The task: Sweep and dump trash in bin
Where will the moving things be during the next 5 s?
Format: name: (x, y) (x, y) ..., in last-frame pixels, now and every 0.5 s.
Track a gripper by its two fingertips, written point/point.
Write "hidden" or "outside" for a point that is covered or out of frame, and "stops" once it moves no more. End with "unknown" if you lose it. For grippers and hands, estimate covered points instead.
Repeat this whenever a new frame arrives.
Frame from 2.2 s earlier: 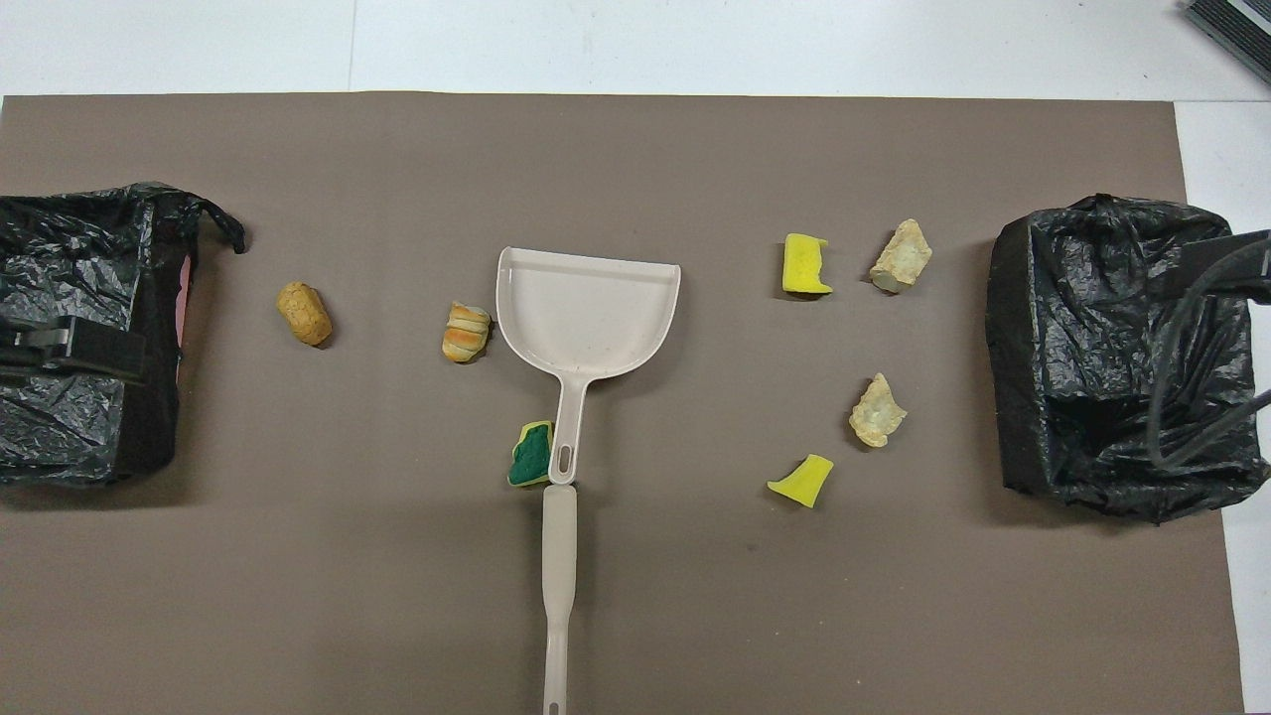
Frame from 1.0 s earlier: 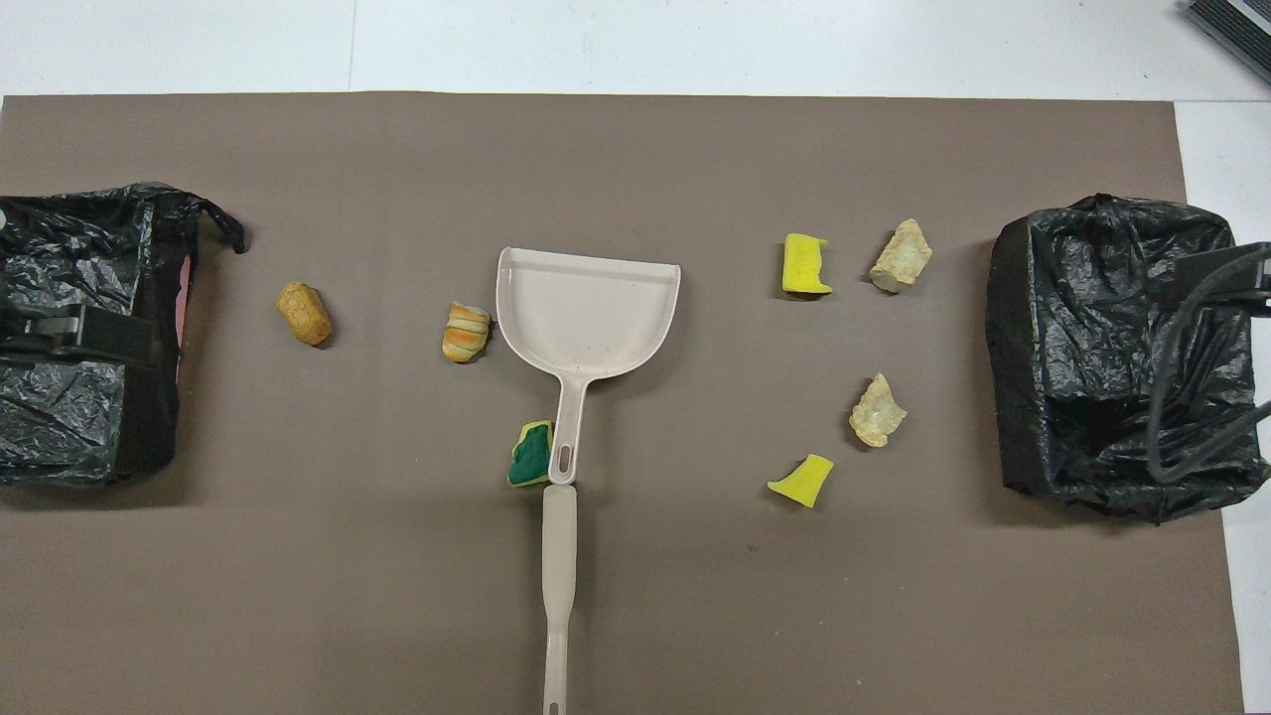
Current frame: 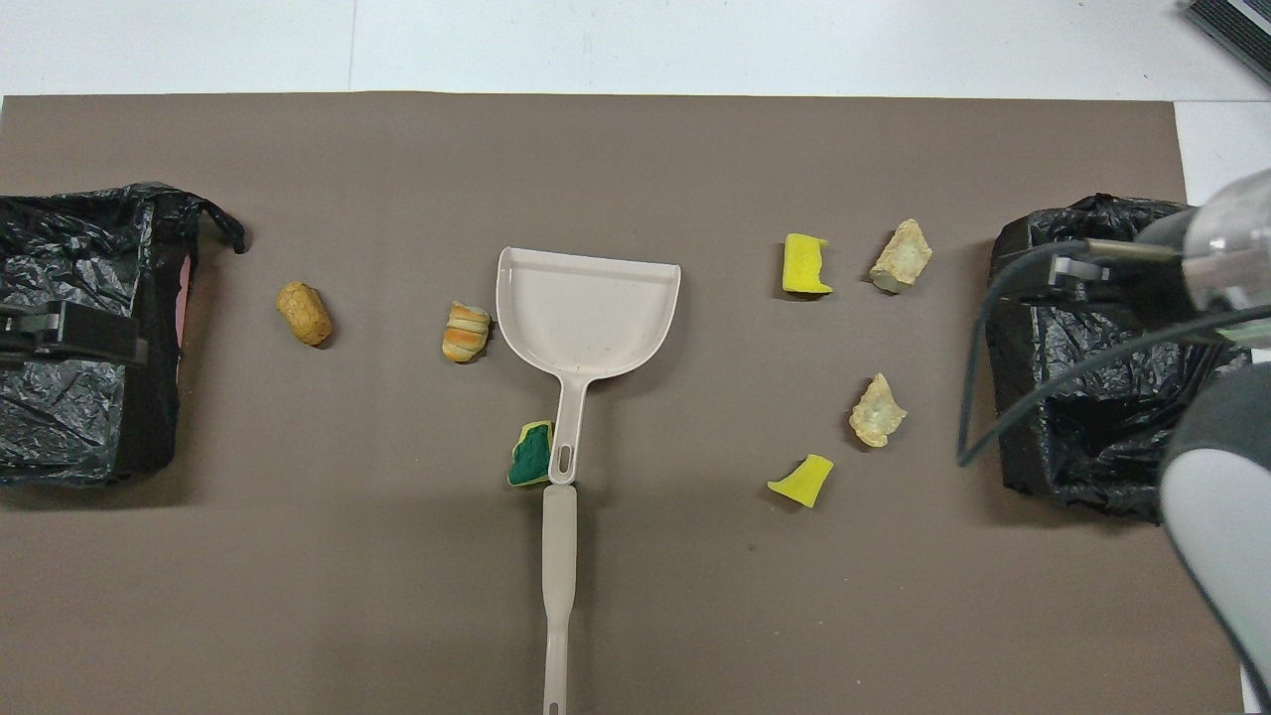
beige dustpan: (586, 334) (586, 334) (586, 334) (586, 334) (586, 334) (586, 334) (586, 334) (586, 334) (581, 326) (605, 301) (632, 308)
beige hand brush: (558, 596) (558, 596) (558, 596) (558, 596) (558, 596) hidden hidden (554, 596) (532, 596) (456, 584) (351, 516)
robot's left gripper: (134, 351)/(17, 356) (219, 358)/(112, 357) (427, 459)/(331, 445) (469, 559)/(379, 537) (519, 626)/(438, 599) (569, 658)/(493, 636) (583, 656)/(512, 638) (556, 649)/(534, 646) (534, 657)/(513, 655) (475, 650)/(452, 651) (363, 561)/(339, 563)
robot's right gripper: (1117, 313)/(1002, 294) (874, 301)/(776, 290) (732, 326)/(642, 319) (718, 327)/(629, 320) (631, 357)/(552, 359) (609, 376)/(533, 379) (606, 405)/(532, 404) (596, 411)/(545, 410) (584, 402)/(559, 401) (633, 368)/(607, 376) (704, 348)/(686, 368)

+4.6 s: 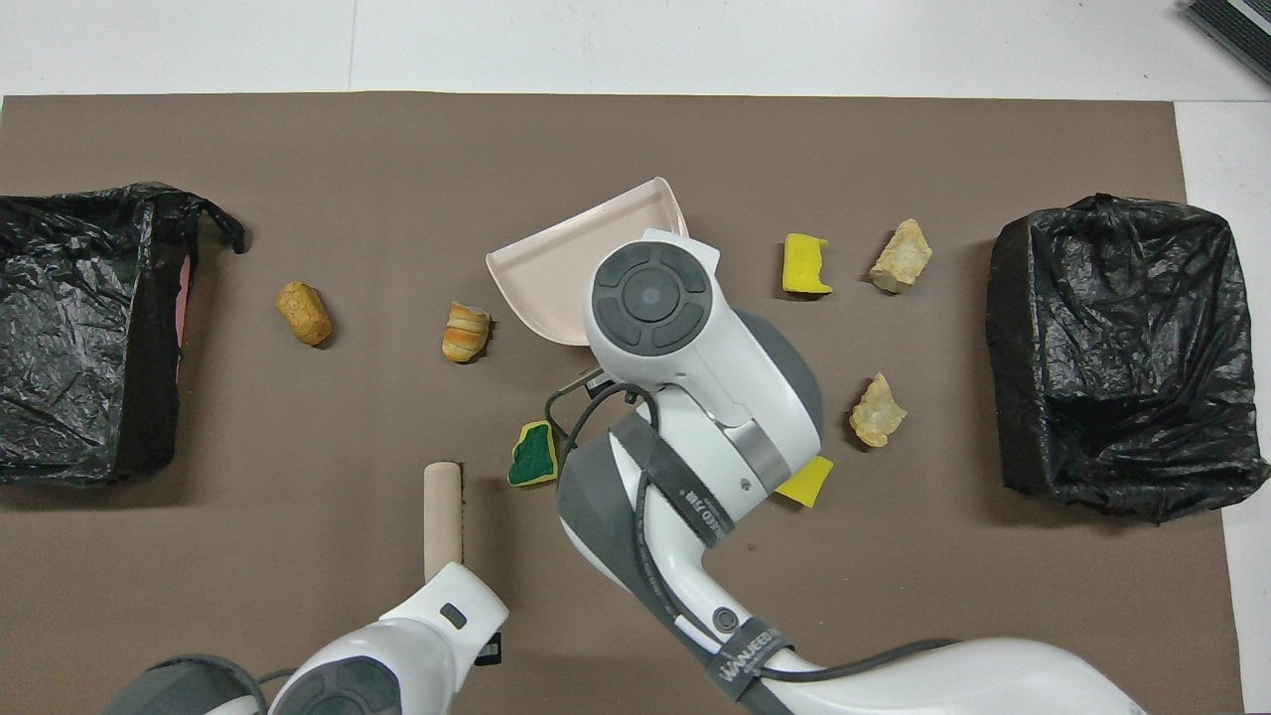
beige dustpan: (610, 296) (637, 311) (671, 332) (701, 353) (697, 386) (691, 410) (681, 403) (671, 395) stops
beige hand brush: (441, 582) (329, 498) (202, 377) (232, 346) (342, 365) (458, 394) (554, 437) (537, 452) (483, 519) (548, 516) (611, 486)
golden brown nugget: (304, 312) (304, 312) (304, 312) (304, 312) (396, 322) (505, 343) (621, 385) (639, 401) stops
striped toy croissant: (467, 332) (467, 332) (467, 332) (467, 332) (488, 334) (542, 346) (656, 377) (675, 383) stops
green and yellow sponge piece: (530, 455) (530, 455) (530, 455) (530, 455) (530, 455) (530, 455) hidden hidden (559, 474) (584, 463) (634, 441)
robot's left gripper: (459, 639)/(436, 641) (341, 537)/(317, 540) (217, 420)/(193, 421) (235, 383)/(213, 384) (333, 399)/(313, 397) (466, 427)/(446, 426) (594, 497)/(575, 494) (559, 480)/(539, 486) (497, 574)/(476, 581) (562, 545)/(542, 549) (636, 526)/(615, 529)
robot's right gripper: (658, 360)/(633, 372) (713, 346)/(697, 367) (754, 342)/(744, 366) (785, 345)/(779, 371) (791, 382)/(788, 408) (772, 395)/(770, 421) (758, 389)/(757, 415) (751, 383)/(750, 409) stops

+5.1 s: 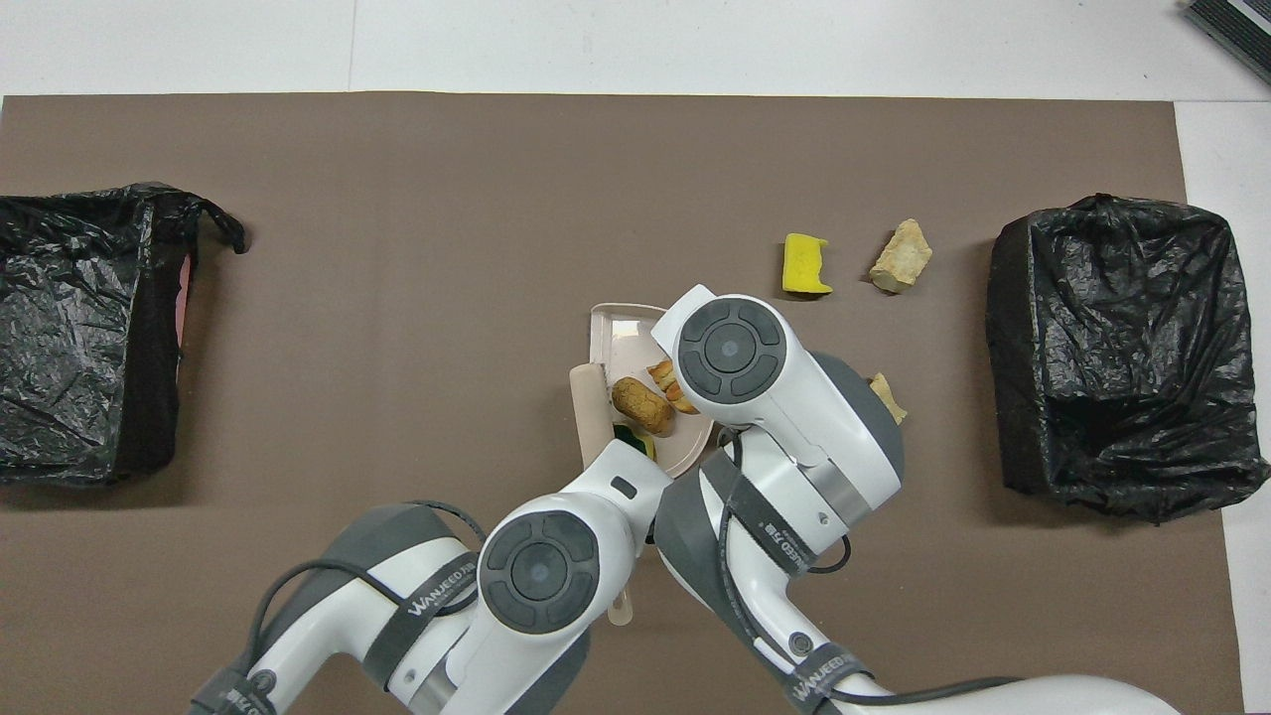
beige dustpan: (671, 399) (677, 392) (688, 375) (799, 321) (986, 303) (1141, 313) (1228, 337) (1258, 348) (1251, 346) (1255, 322) (1154, 273)
beige hand brush: (604, 489) (460, 463) (491, 528) (577, 574) (593, 586) stops
golden brown nugget: (641, 403) (647, 398) (662, 381) (773, 330) (949, 313) (1101, 326) (1172, 348) (1153, 367) (1073, 389) (1074, 434) (1074, 435)
striped toy croissant: (675, 385) (682, 380) (700, 361) (812, 309) (987, 297) (1143, 311) (1221, 329) (1204, 340) (1121, 352) (1132, 359) (1132, 360)
green and yellow sponge piece: (632, 441) (630, 439) (643, 424) (748, 376) (920, 358) (1072, 369) (1158, 394) (1161, 421) (1094, 451) stops
robot's left gripper: (621, 525)/(600, 528) (487, 491)/(465, 499) (507, 564)/(485, 570) (604, 626)/(583, 628) (615, 632)/(595, 634) (610, 576)/(537, 598) (488, 424)/(407, 460) (317, 327)/(226, 342) (155, 333)/(45, 327) (133, 333)/(21, 329) (134, 333)/(22, 329)
robot's right gripper: (751, 381)/(751, 407) (758, 377)/(758, 402) (779, 360)/(779, 386) (908, 304)/(908, 332) (1105, 294)/(1103, 324) outside outside outside outside outside outside

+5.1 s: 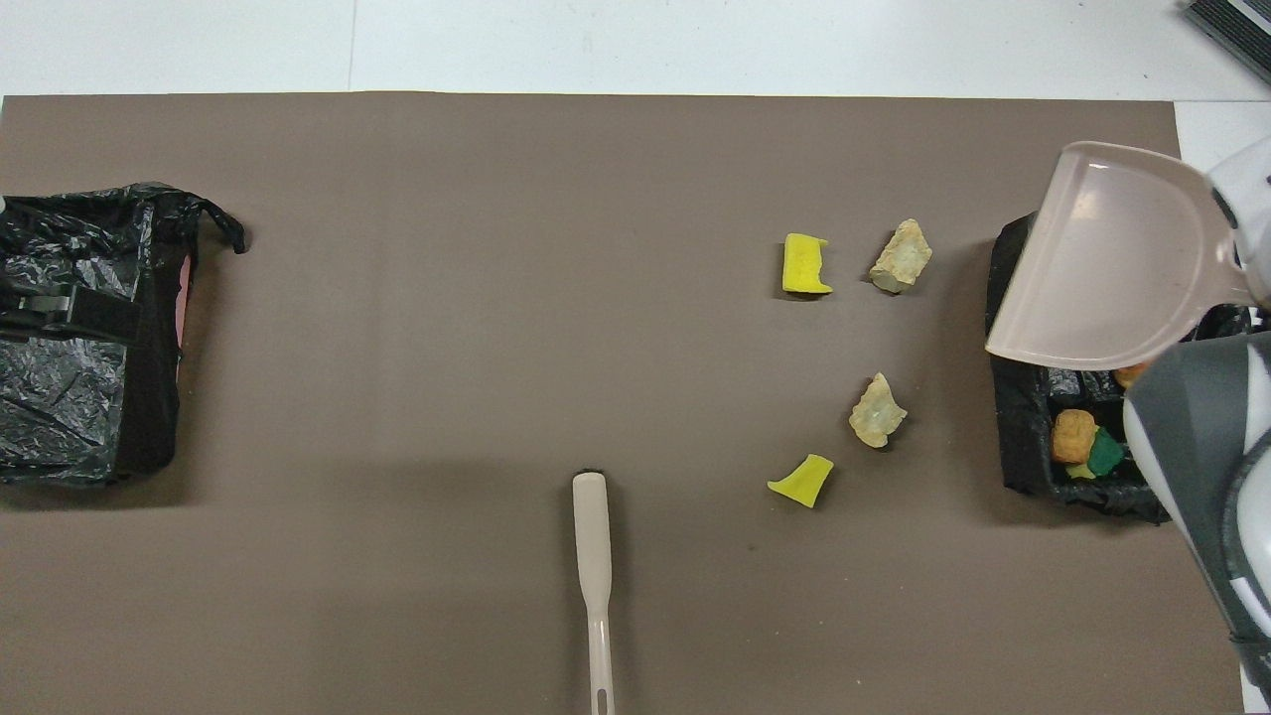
beige dustpan: (1140, 266) (937, 234) (770, 217) (668, 236) (607, 274) (581, 293) (578, 307) stops
robot's right gripper: outside (1041, 277)/(1019, 303) (822, 293)/(793, 306) (673, 320)/(645, 325) (611, 351)/(585, 353) (587, 356)/(561, 357) (593, 374)/(568, 376) (598, 374)/(570, 376) (639, 346)/(573, 348) (657, 341)/(573, 342) (644, 467)/(561, 469)

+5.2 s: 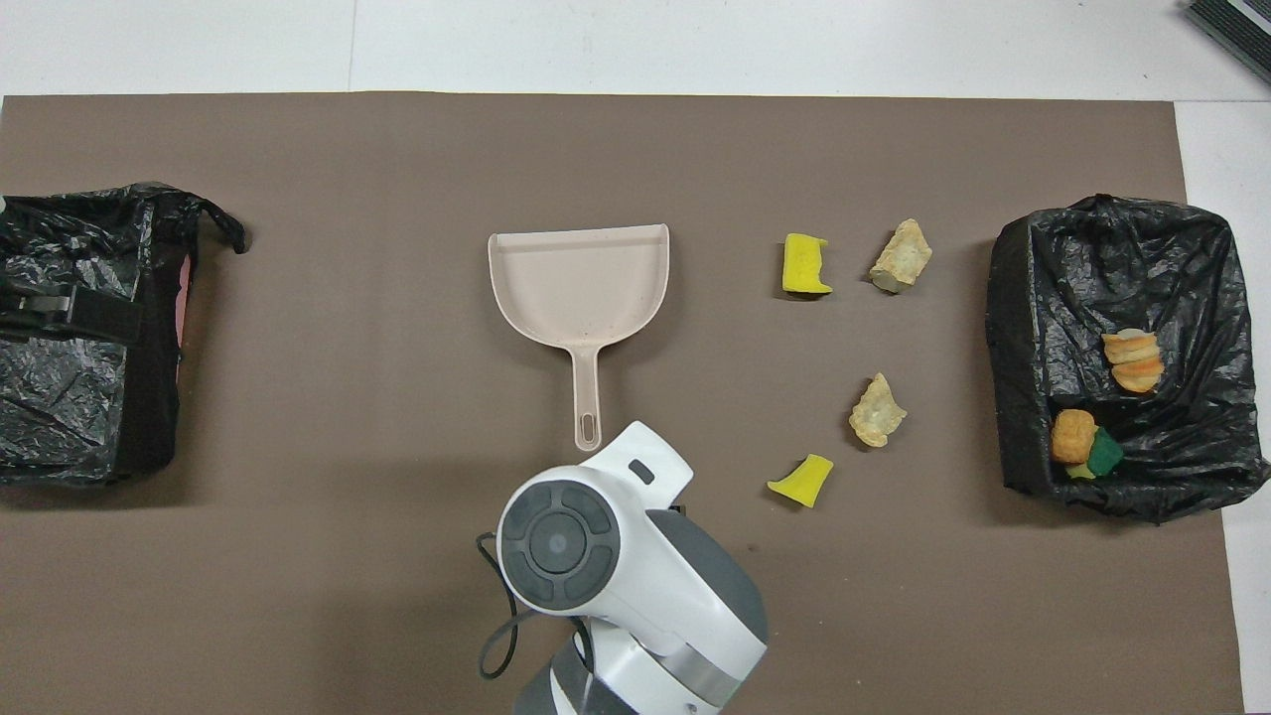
beige hand brush: hidden (594, 586) (594, 586) (594, 586) (596, 588) (604, 584) (674, 569) (815, 548) (928, 523) (955, 446) (955, 355)
robot's left gripper: (134, 333)/(22, 329) (134, 333)/(22, 329) (134, 333)/(22, 329) (144, 334)/(32, 329) (238, 300)/(137, 287) (386, 280)/(302, 267) (405, 277)/(323, 268) (465, 294)/(387, 288) (523, 325)/(447, 321) (547, 344)/(471, 341) (596, 371)/(519, 375)
robot's right gripper: (652, 512)/(570, 515) (638, 601)/(558, 608) (636, 642)/(562, 647) (636, 664)/(571, 668) (619, 671)/(581, 672) (610, 669)/(589, 669) (677, 662)/(653, 658) (787, 640)/(763, 632) (918, 608)/(894, 597) (948, 548)/(924, 540) (958, 428)/(935, 424)

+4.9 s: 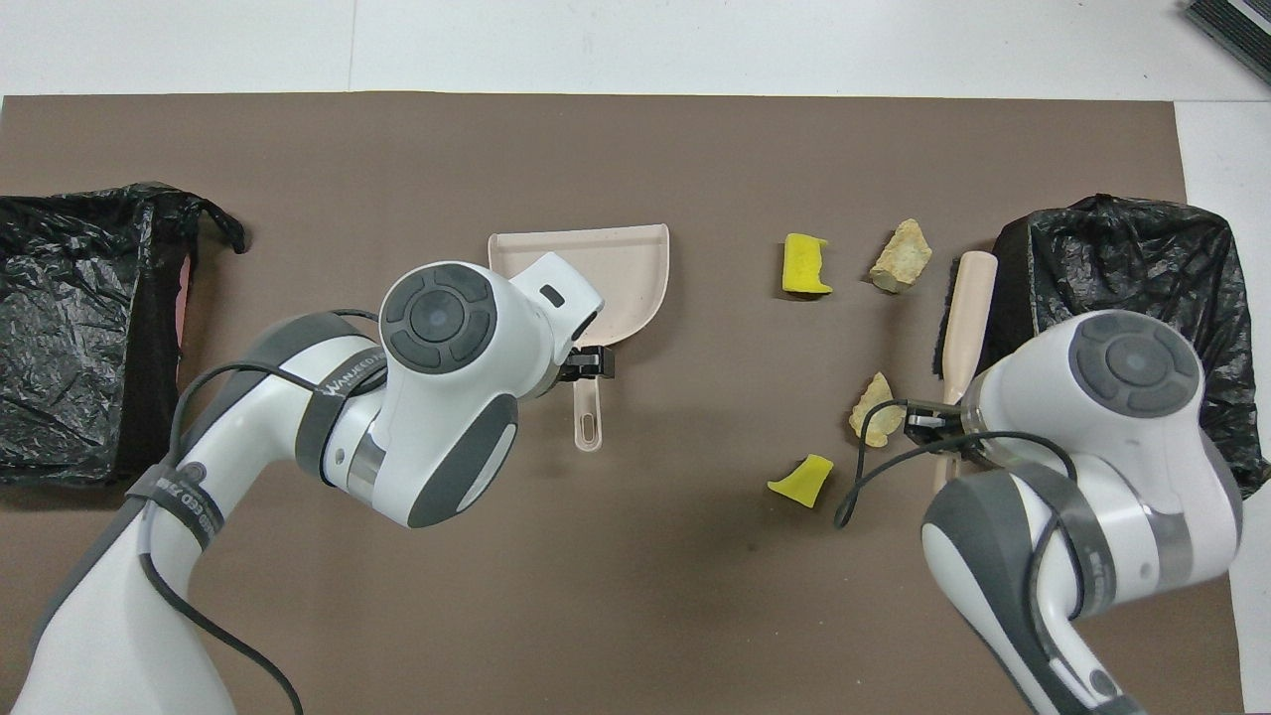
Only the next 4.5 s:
beige dustpan: (580, 312) (580, 312) (580, 312) (580, 312) (561, 293) (517, 277) (461, 286) (463, 329) (481, 368) (491, 384)
beige hand brush: (959, 369) (934, 318) (886, 323) (811, 329) (840, 349) (884, 402) (916, 476) (897, 478) (861, 411) hidden
yellow sponge piece: (804, 264) (804, 264) (791, 266) (749, 272) stops
pale beige chunk: (900, 256) (897, 258) (866, 266) (791, 280) stops
pale beige chunk: (876, 411) (876, 411) (876, 411) hidden hidden hidden (876, 411) (866, 401) (836, 370) (832, 367)
robot's left gripper: (588, 367)/(511, 369) (600, 388)/(525, 393) (614, 395)/(545, 399) (606, 384)/(556, 388) (590, 371)/(566, 374) (508, 345)/(484, 342) (412, 352)/(390, 341) (370, 385)/(358, 364) (385, 396)/(380, 372) (398, 412)/(394, 387)
robot's right gripper: (958, 446)/(934, 442) (943, 383)/(921, 381) (899, 394)/(877, 394) (825, 402)/(804, 404) (851, 405)/(828, 407) (905, 471)/(881, 470) (916, 563)/(892, 556) (889, 555)/(867, 547) (853, 486)/(832, 478) (826, 485)/(805, 477)

